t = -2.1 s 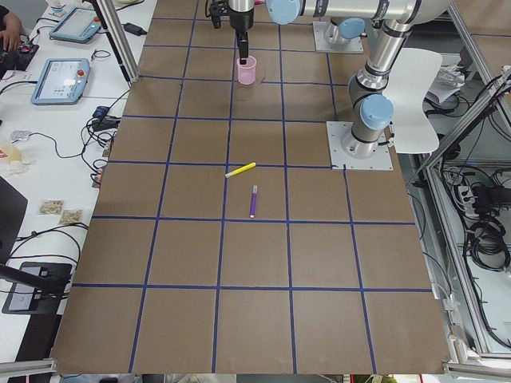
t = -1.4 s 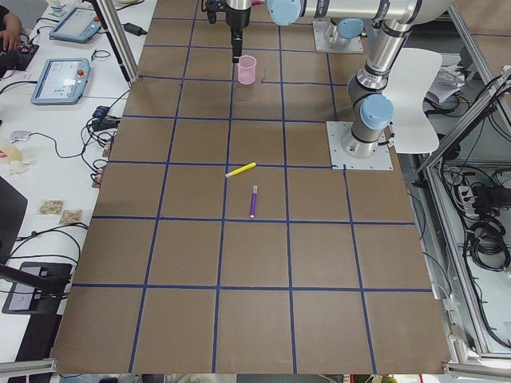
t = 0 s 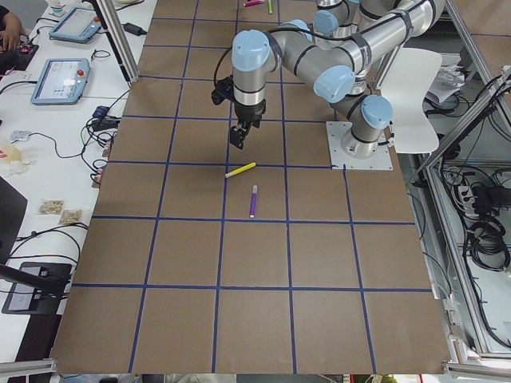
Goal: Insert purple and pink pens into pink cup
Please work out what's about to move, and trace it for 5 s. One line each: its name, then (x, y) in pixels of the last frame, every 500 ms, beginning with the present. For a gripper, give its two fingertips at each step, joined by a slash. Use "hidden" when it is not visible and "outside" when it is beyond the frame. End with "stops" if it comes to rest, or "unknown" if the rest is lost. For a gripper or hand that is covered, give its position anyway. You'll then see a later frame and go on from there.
pink pen: (254, 3) (254, 3) (254, 3) hidden hidden hidden (226, 11) (230, 29) (233, 43) hidden hidden
robot's left gripper: (241, 148)/(256, 129) (243, 180)/(265, 164) (236, 190)/(260, 181) (232, 201)/(256, 195) (237, 208)/(261, 206) (244, 214)/(266, 214) (247, 214)/(264, 214) (254, 214)/(257, 214) (253, 210)/(255, 210) (247, 195)/(250, 195) (242, 160)/(244, 160)
robot's right gripper: (250, 1)/outside (250, 6)/outside (251, 6)/(249, 2) (249, 2)/(248, 1) outside outside (220, 9)/(218, 8) (226, 28)/(224, 27) (229, 42)/(227, 41) (235, 52)/(233, 51) (236, 53)/(230, 48)

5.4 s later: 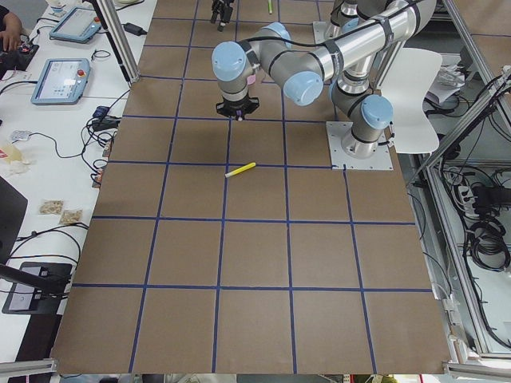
purple pen: (240, 116) (241, 86) (243, 58) (245, 60) (247, 62) (248, 64) (248, 69) stops
robot's left gripper: (239, 121)/(242, 120) (242, 86)/(244, 85) (243, 67)/(246, 66) (244, 60)/(246, 59) (246, 60)/(248, 60) (249, 58)/(252, 58) (250, 59)/(252, 59) (242, 53)/(259, 54) (232, 41)/(253, 42) (230, 45)/(250, 41) (235, 52)/(246, 41)
robot's right gripper: (221, 33)/(214, 25) outside outside outside stops

